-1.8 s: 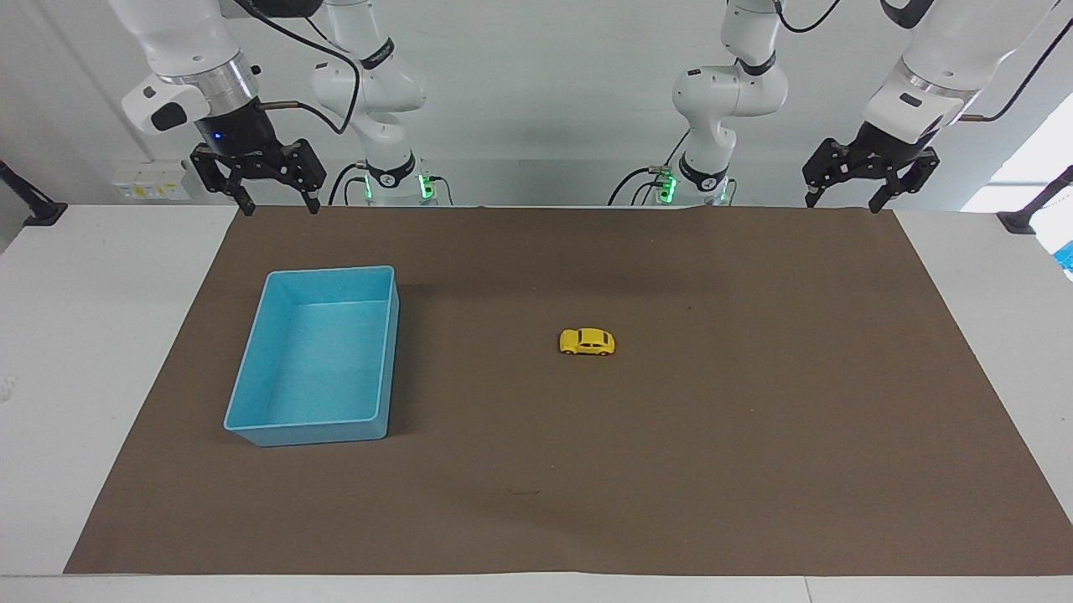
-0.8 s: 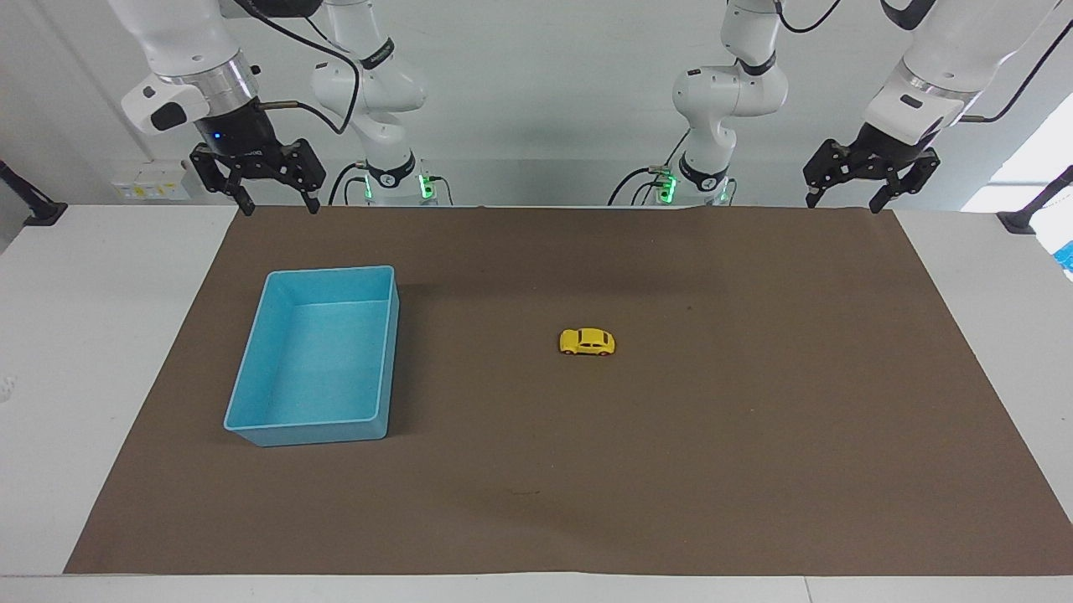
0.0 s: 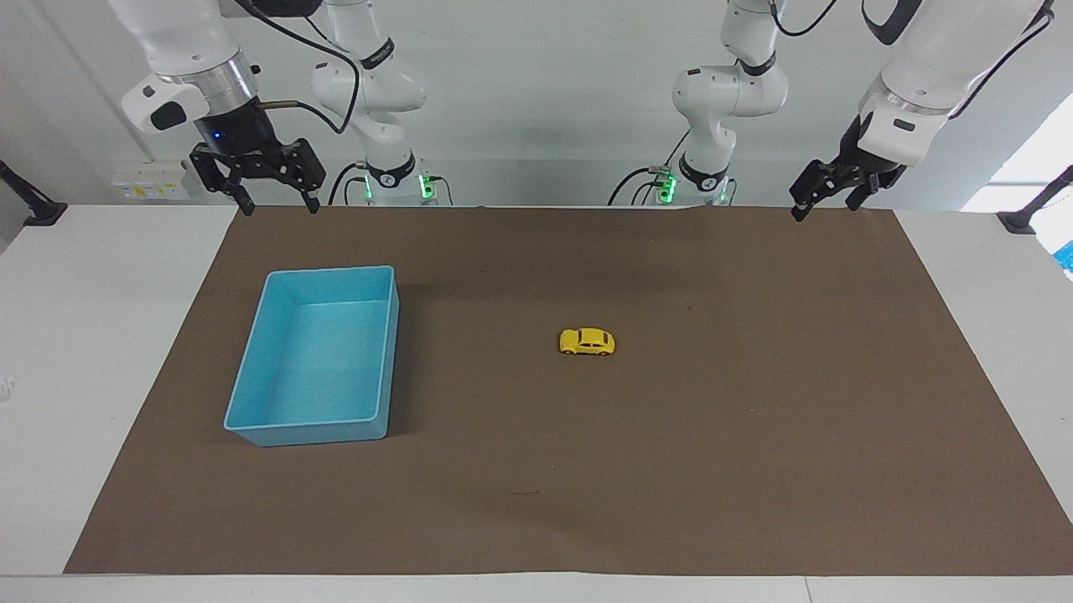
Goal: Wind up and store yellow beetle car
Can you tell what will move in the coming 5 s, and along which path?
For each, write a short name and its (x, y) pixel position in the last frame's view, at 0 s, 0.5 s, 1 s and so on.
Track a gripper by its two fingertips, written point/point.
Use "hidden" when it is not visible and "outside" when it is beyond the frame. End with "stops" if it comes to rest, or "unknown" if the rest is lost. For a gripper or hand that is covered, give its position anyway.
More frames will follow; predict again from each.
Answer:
yellow beetle toy car: (587, 342) (587, 342) (587, 342) (587, 342) (587, 342) (587, 342) (587, 342) (587, 342) (591, 342) (623, 347) (643, 348)
robot's left gripper: (801, 217)/(851, 206) (758, 247)/(786, 217) (733, 275)/(741, 237) (685, 306)/(685, 267) (628, 341)/(624, 301) (601, 348)/(597, 309) (589, 354)/(585, 317) (587, 348)/(586, 332) (590, 348)/(588, 333) (626, 354)/(622, 338) (647, 357)/(641, 340)

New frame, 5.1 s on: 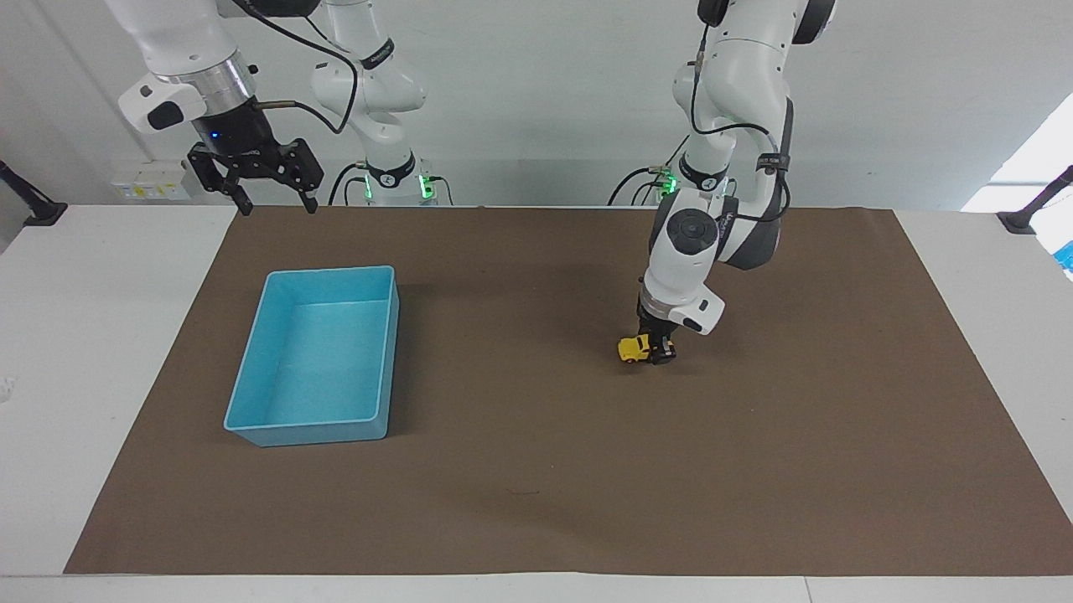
yellow beetle toy car: (646, 348) (600, 352) (479, 359) (437, 364) (422, 365) stops
robot's left gripper: (652, 361)/(644, 339) (669, 359)/(654, 319) (669, 360)/(657, 320) (688, 368)/(679, 327) (694, 360)/(697, 320) (711, 344)/(727, 308) (725, 333)/(755, 305) (745, 326)/(785, 306) (770, 322)/(815, 306) (801, 307)/(849, 296) (824, 288)/(875, 284)
robot's right gripper: (250, 210)/(311, 209) (250, 210)/(311, 209) (250, 210)/(311, 209) (250, 209)/(311, 208) (250, 209)/(311, 208) (253, 205)/(314, 204) (258, 208)/(321, 200) (281, 213)/(342, 190) (306, 213)/(353, 179) (327, 214)/(357, 174) (351, 211)/(368, 171)

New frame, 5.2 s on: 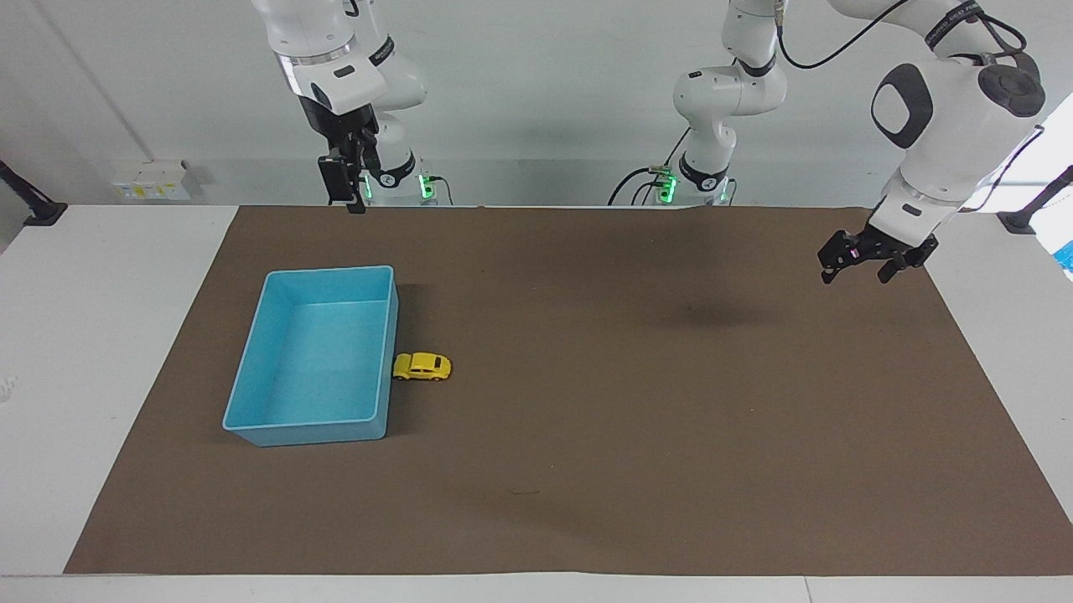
robot's left gripper: (830, 279)/(883, 278) (835, 245)/(893, 248) (823, 226)/(883, 231) (833, 219)/(895, 223) (833, 205)/(895, 209) (829, 198)/(890, 202) (837, 194)/(897, 197) stops
robot's right gripper: (358, 210)/(372, 170) (360, 209)/(373, 168) (363, 216)/(374, 174) (367, 230)/(377, 187) (379, 253)/(386, 209) (386, 275)/(392, 230) (394, 303)/(398, 258) (400, 322)/(403, 278) (402, 342)/(404, 298) (406, 354)/(409, 311) (412, 369)/(414, 327)

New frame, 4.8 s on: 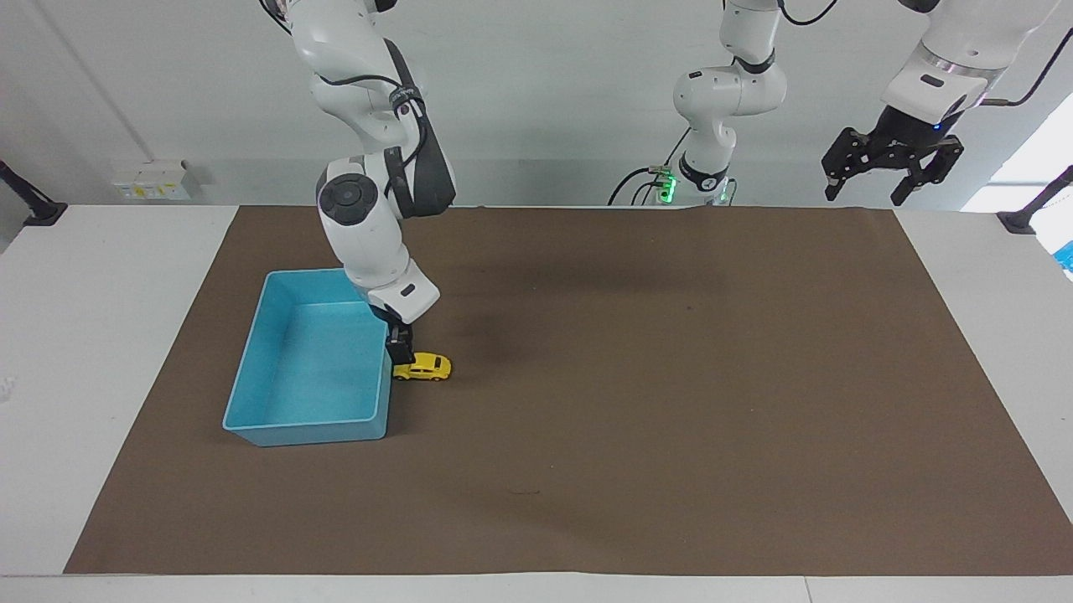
yellow beetle toy car: (422, 365) (422, 365) (422, 365) (422, 365) (424, 365) (429, 364) (433, 360) (431, 349) (419, 337) (380, 331) (344, 330)
robot's right gripper: (409, 361)/(411, 318) (418, 382)/(419, 340) (421, 386)/(422, 345) (422, 384)/(423, 344) (424, 380)/(424, 350) (432, 375)/(432, 355) (437, 374)/(437, 353) (435, 360)/(436, 340) (424, 349)/(426, 328) (390, 340)/(392, 319) (344, 342)/(346, 320)

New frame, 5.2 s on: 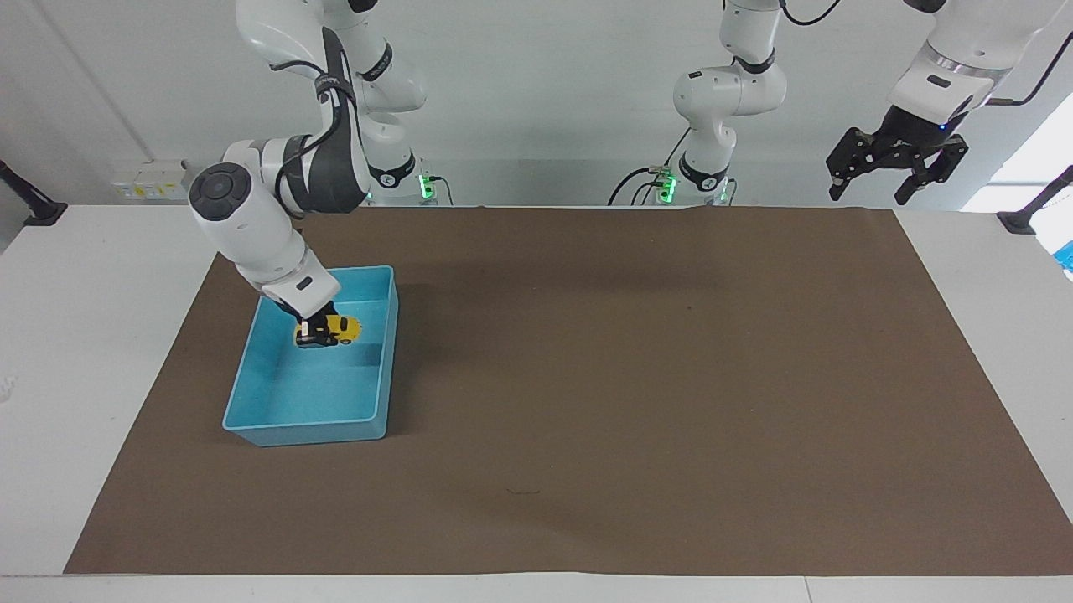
yellow beetle toy car: (329, 330) (325, 336) (330, 344) (336, 352) (334, 359) stops
robot's right gripper: (330, 342)/(332, 320) (323, 345)/(326, 325) (332, 352)/(333, 332) (340, 364)/(341, 345) (334, 370)/(335, 351) (332, 372)/(333, 348) (333, 378)/(335, 339) (324, 373)/(327, 332) (314, 365)/(318, 322) (310, 365)/(314, 323) (304, 353)/(310, 311)

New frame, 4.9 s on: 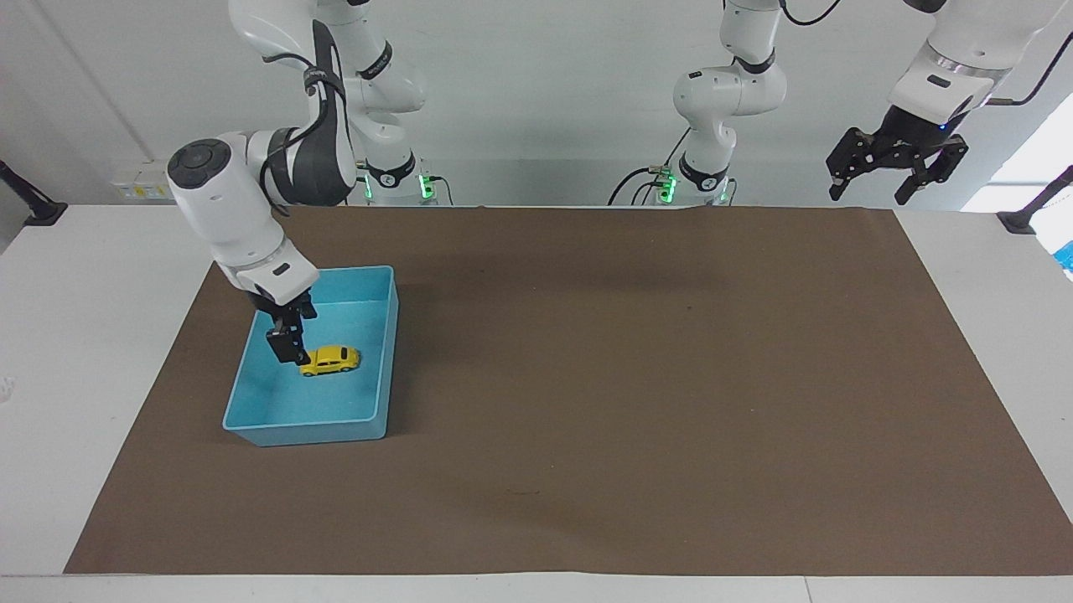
robot's right gripper: (304, 361)/(309, 318) (299, 327)/(309, 286) (291, 299)/(310, 258) (281, 276)/(314, 236) (273, 260)/(324, 228) (249, 254)/(310, 232) (248, 247)/(310, 238) (244, 250)/(307, 243) (249, 244)/(310, 240) (239, 229)/(301, 227) (232, 223)/(295, 222)

